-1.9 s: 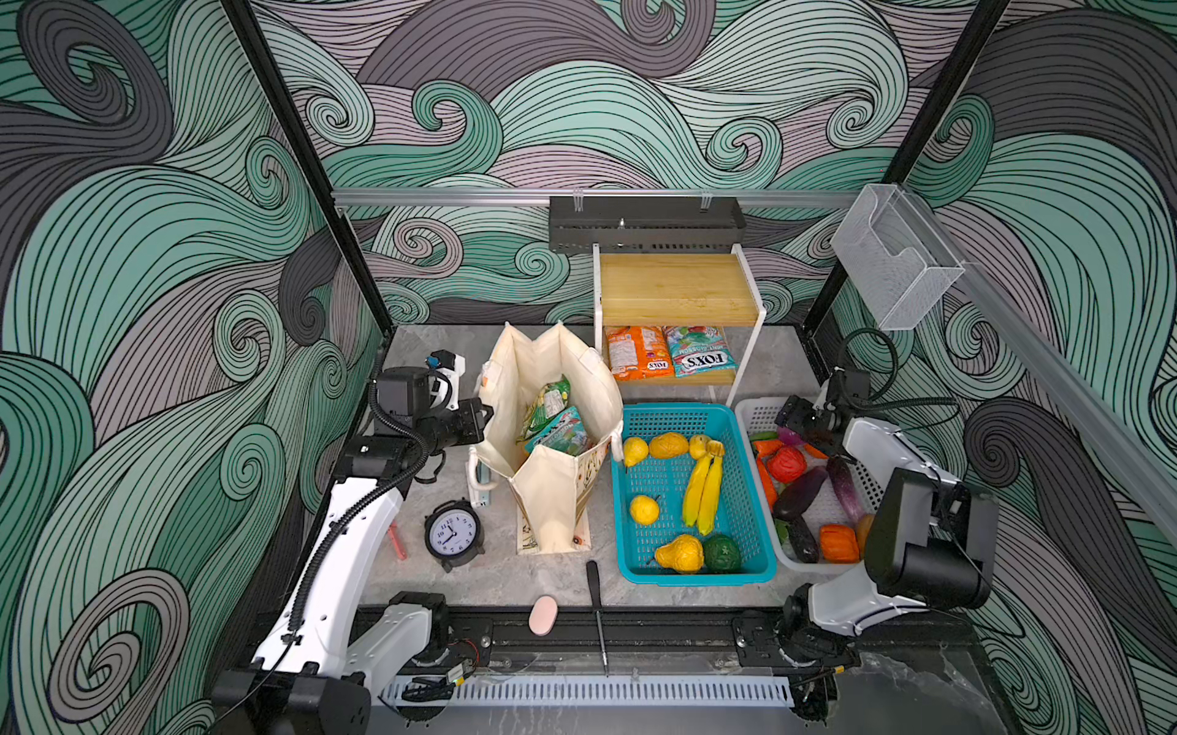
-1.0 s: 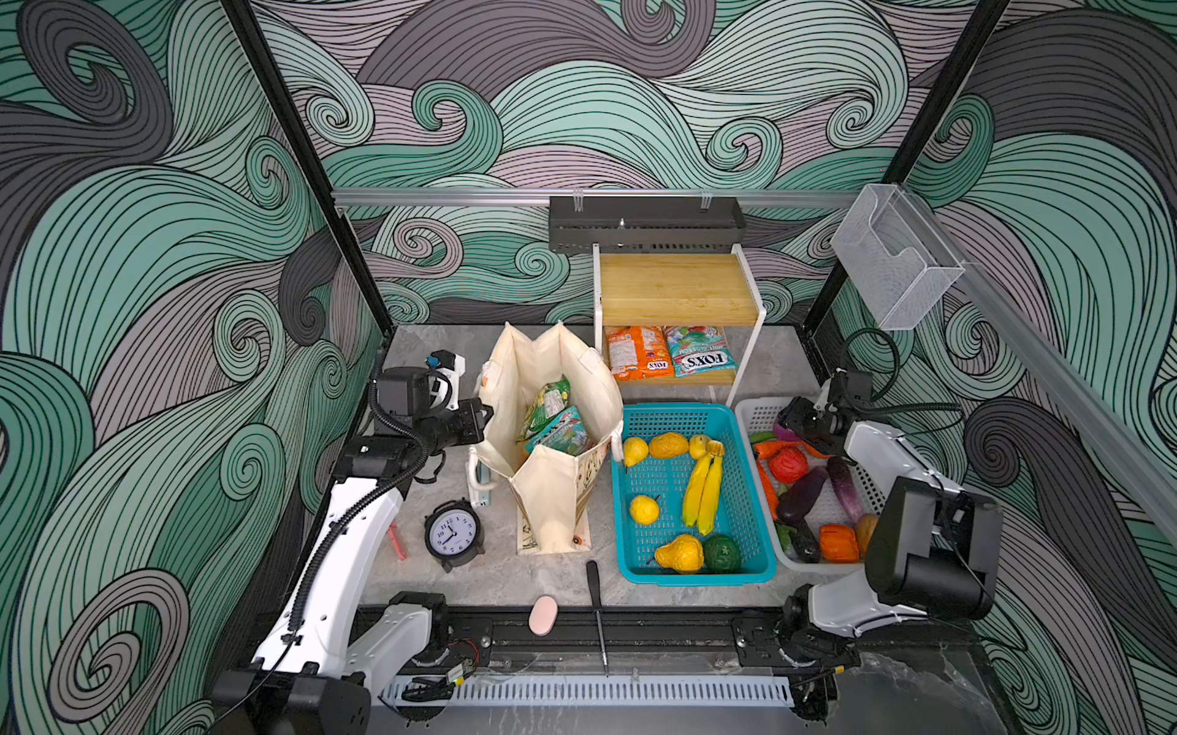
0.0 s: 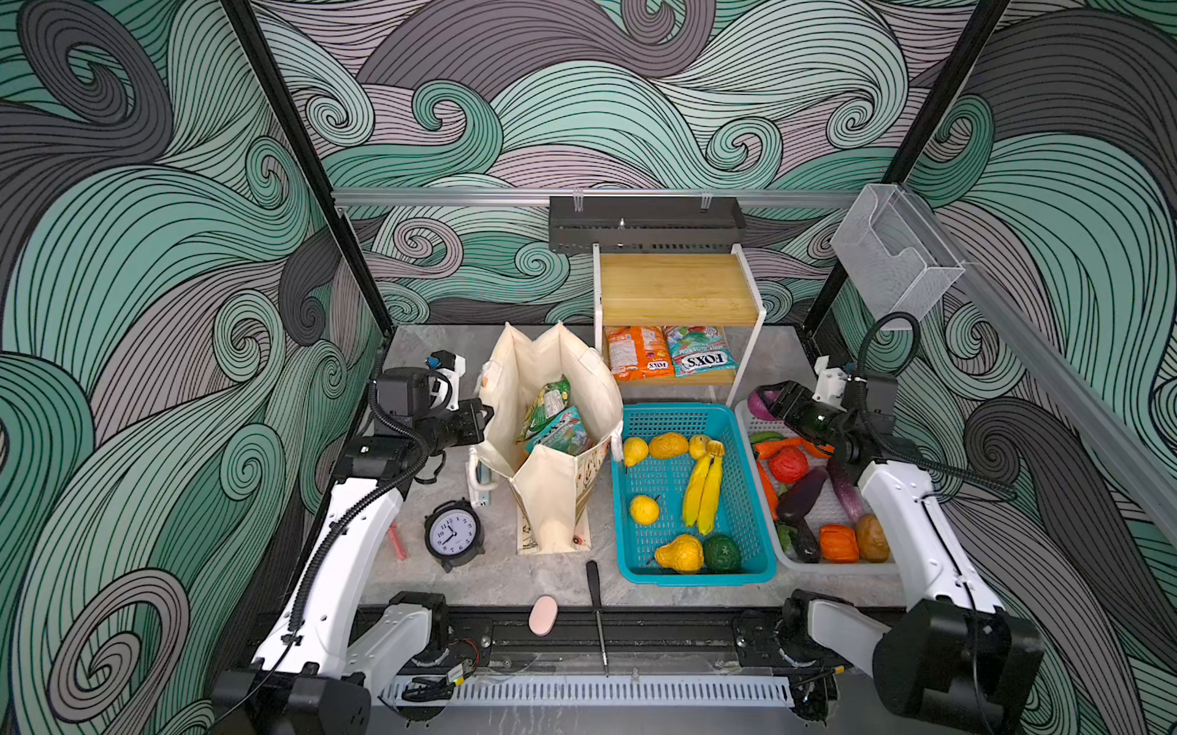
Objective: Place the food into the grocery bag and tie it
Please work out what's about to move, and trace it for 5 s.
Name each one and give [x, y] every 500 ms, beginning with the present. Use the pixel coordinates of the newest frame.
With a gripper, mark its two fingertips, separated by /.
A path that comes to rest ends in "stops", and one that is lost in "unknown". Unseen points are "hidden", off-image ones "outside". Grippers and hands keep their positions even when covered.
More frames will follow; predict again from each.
purple onion: [763, 402] [681, 399] [599, 396] [539, 393] hidden hidden hidden hidden hidden [520, 447] [520, 447]
robot's right gripper: [759, 391]/[779, 406] [691, 372]/[712, 377] [582, 383]/[607, 380] [523, 398]/[550, 387] [525, 412]/[552, 400] [527, 416]/[552, 404] [526, 417]/[552, 405] [524, 419]/[555, 405] [531, 402]/[575, 383] [590, 400]/[638, 379] [623, 416]/[666, 401]

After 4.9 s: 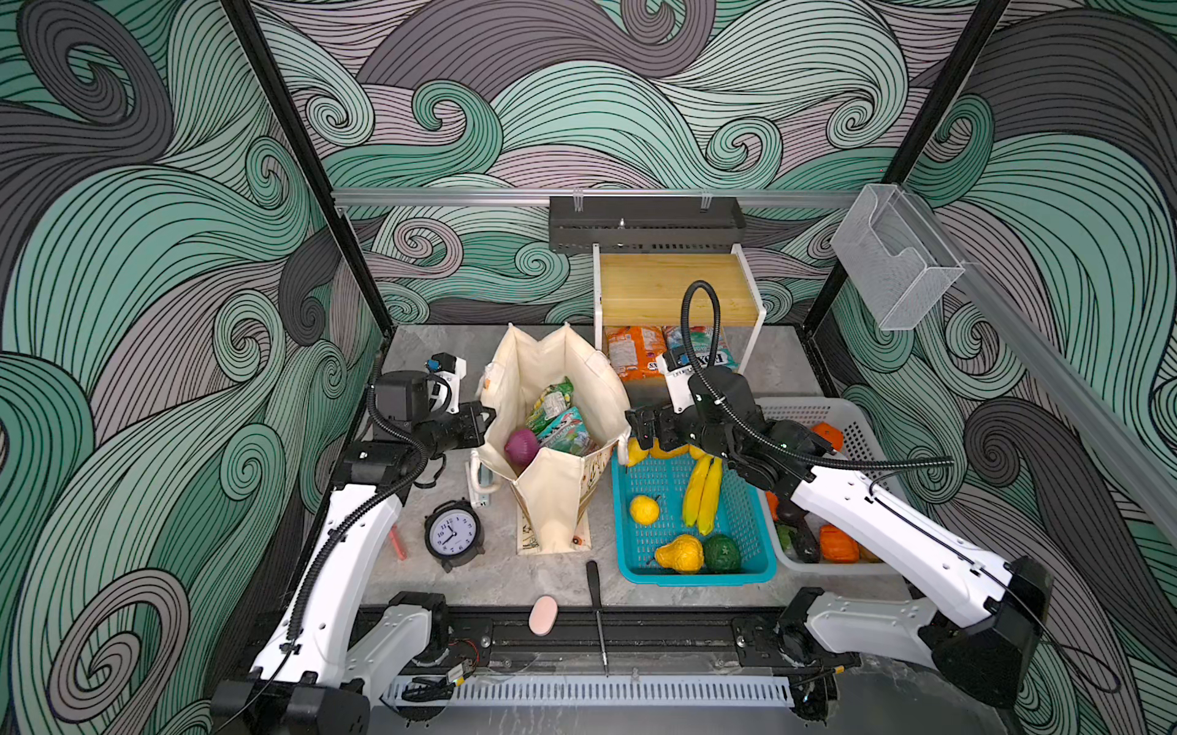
dark purple eggplant: [800, 492] [800, 492] [800, 492] hidden hidden [800, 492] [800, 492] [799, 490] [795, 468] [789, 442] [761, 427]
robot's right gripper: [626, 415]/[671, 399] [673, 413]/[716, 410] [725, 427]/[771, 441] [773, 439]/[811, 476] [782, 463]/[806, 500] [785, 478]/[805, 515] [781, 485]/[798, 517] [784, 486]/[795, 508] [778, 470]/[789, 491] [773, 448]/[784, 467] [750, 446]/[765, 460]

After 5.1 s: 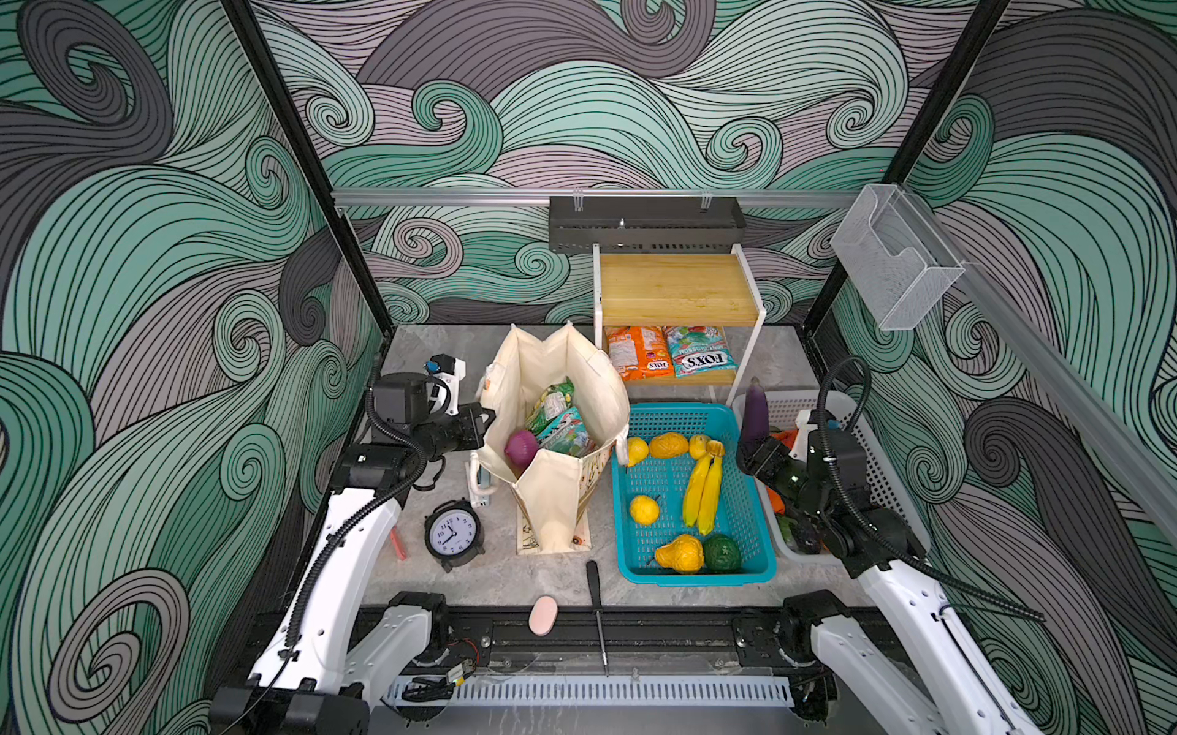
dark purple eggplant: [754, 424] [715, 408] [623, 399] [554, 393] [550, 417] [539, 413] [549, 417] [544, 430] stops
robot's right gripper: [741, 442]/[757, 454] [707, 434]/[721, 438] [629, 437]/[645, 429] [562, 425]/[582, 413] [561, 442]/[581, 429] [549, 438]/[568, 425] [558, 436]/[579, 424] [553, 442]/[574, 430] [544, 447]/[586, 422] [563, 436]/[608, 410] [610, 409]/[650, 405]

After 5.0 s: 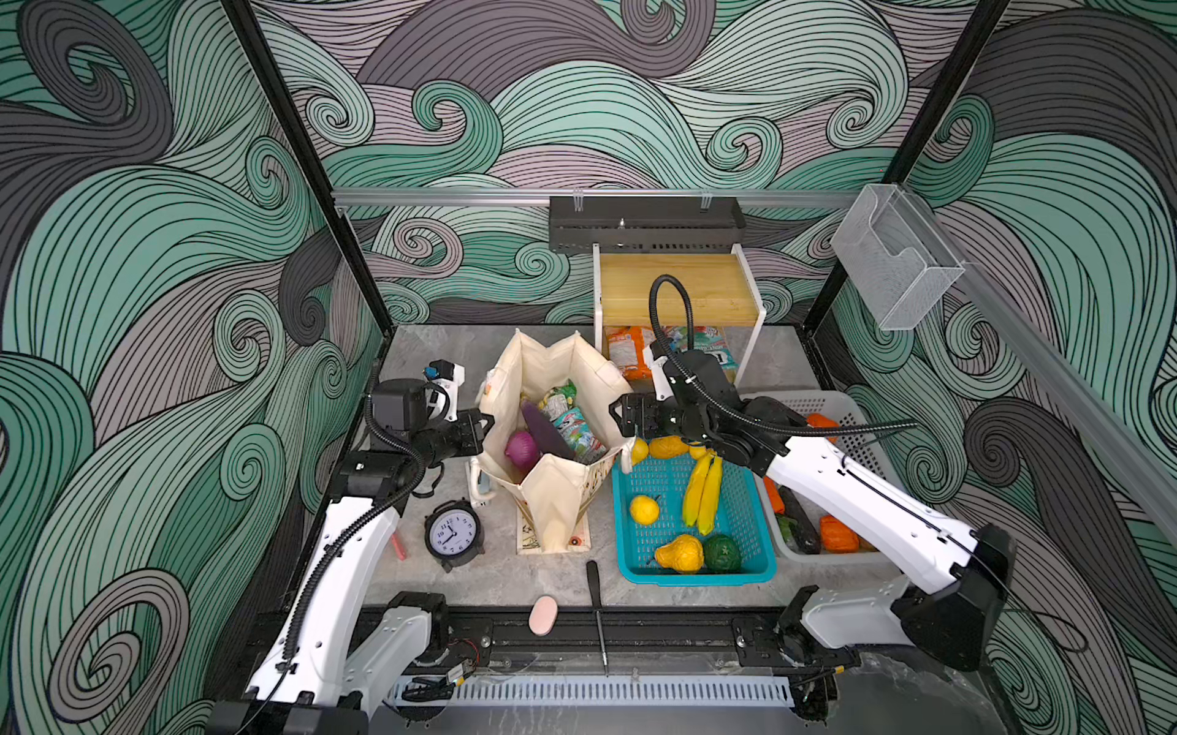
robot's left gripper: [491, 420]/[492, 420] [487, 417]/[487, 417] [468, 396]/[468, 395] [474, 404]/[475, 404] [478, 403]/[480, 403] [451, 394]/[491, 385] [413, 422]/[452, 396] [440, 453]/[458, 429] [463, 448]/[471, 432] [462, 428]/[463, 426] [450, 414]/[452, 413]
robot's right gripper: [610, 409]/[650, 405] [606, 418]/[607, 418] [611, 402]/[612, 402] [598, 415]/[600, 415] [588, 406]/[591, 405] [580, 401]/[620, 391] [602, 411]/[642, 401] [635, 399]/[670, 402] [635, 396]/[667, 401] [641, 393]/[673, 400] [635, 414]/[653, 421]

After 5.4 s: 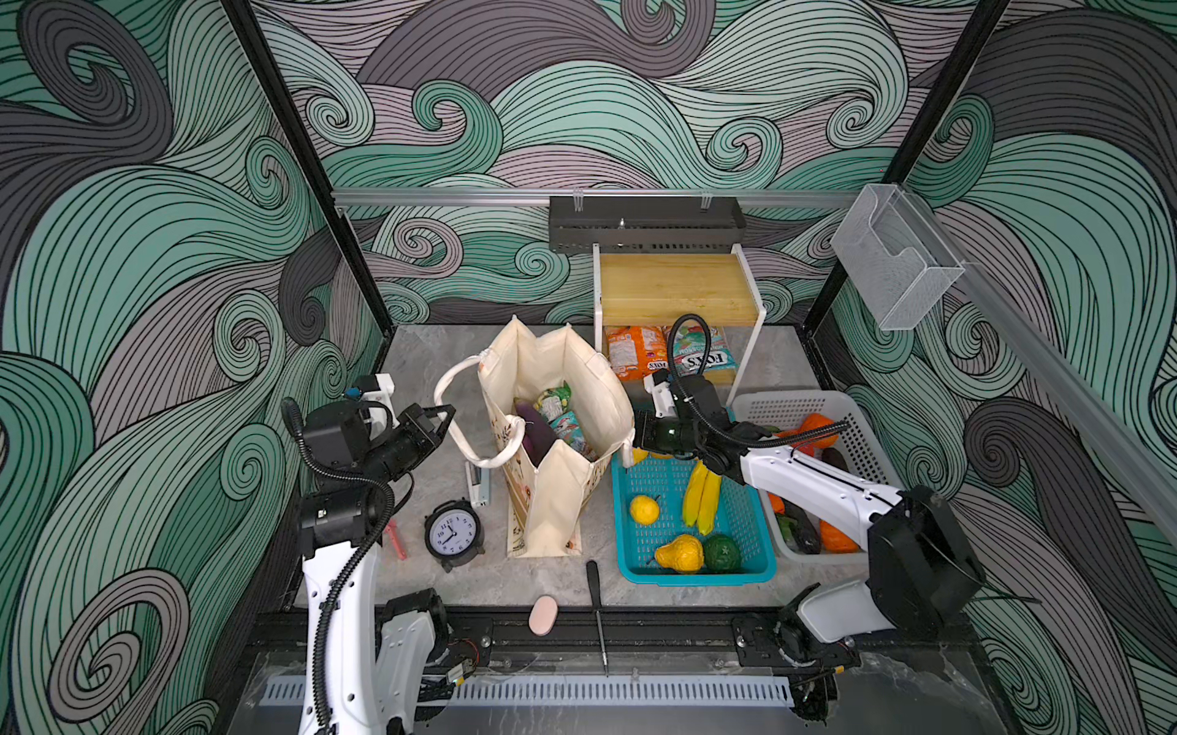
cream grocery tote bag: [548, 434] [548, 437] [541, 441] [537, 436] [539, 437] [536, 437] [530, 439] stops
robot's left gripper: [451, 411]/[452, 410] [449, 405]/[450, 404] [447, 374]/[448, 373] [468, 341]/[468, 340] [507, 333]/[508, 331] [525, 326]/[531, 322] [517, 321]/[535, 315] [522, 327]/[563, 322] [490, 326]/[534, 322] [494, 349]/[522, 330] [525, 344]/[533, 336]
robot's right gripper: [611, 428]/[627, 432] [615, 436]/[618, 437] [648, 395]/[650, 395] [613, 355]/[615, 355] [550, 373]/[552, 372] [531, 380]/[532, 380] [526, 391]/[527, 390] [525, 397]/[526, 396] [525, 395]/[526, 394] [524, 402]/[525, 401] [524, 406]/[525, 405]

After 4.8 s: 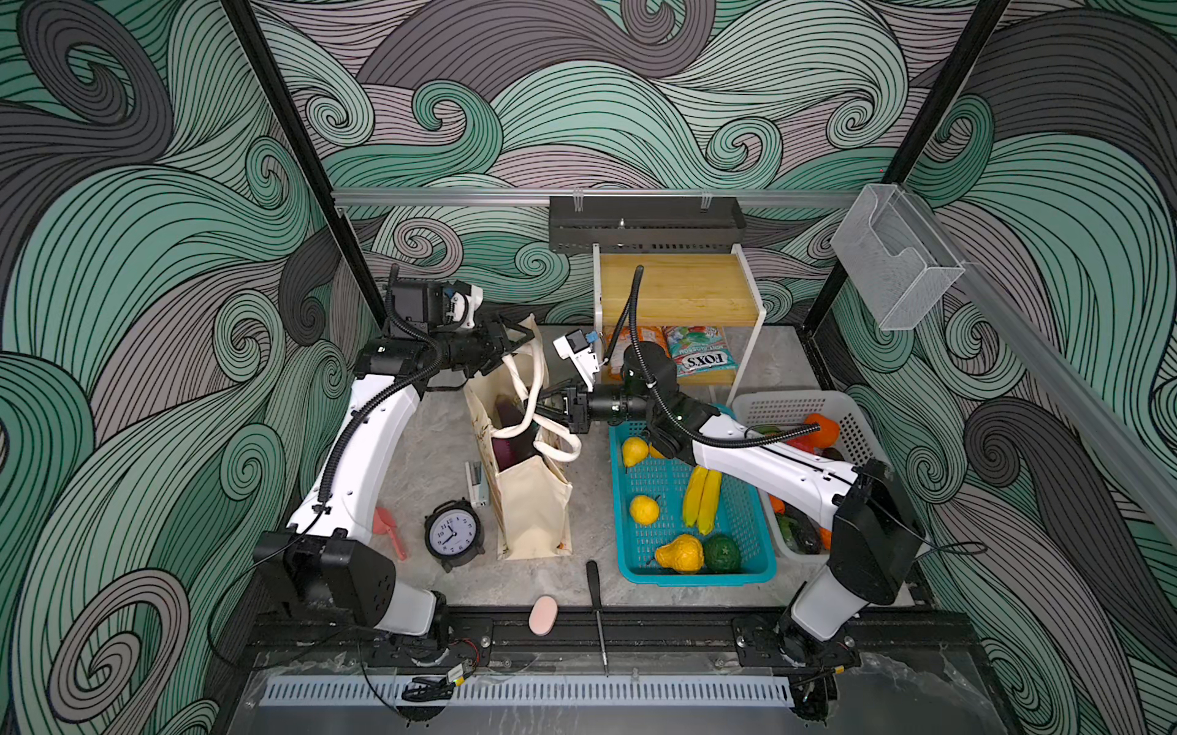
robot's left gripper: [517, 348]/[531, 334] [523, 350]/[532, 341] [522, 344]/[524, 343] [525, 339]/[526, 338] [522, 337]/[523, 335] [520, 335]/[521, 334] [519, 335]/[520, 333] [506, 339]/[507, 338] [475, 339]/[476, 337] [457, 342]/[459, 341] [461, 338]/[463, 336]
robot's right gripper: [524, 405]/[525, 404] [525, 406]/[525, 406] [526, 407]/[530, 402] [557, 389]/[567, 378] [545, 415]/[553, 397] [536, 418]/[546, 391] [502, 421]/[511, 392] [509, 400]/[510, 398] [546, 392]/[548, 389] [571, 373]/[574, 371] [592, 372]/[595, 371]

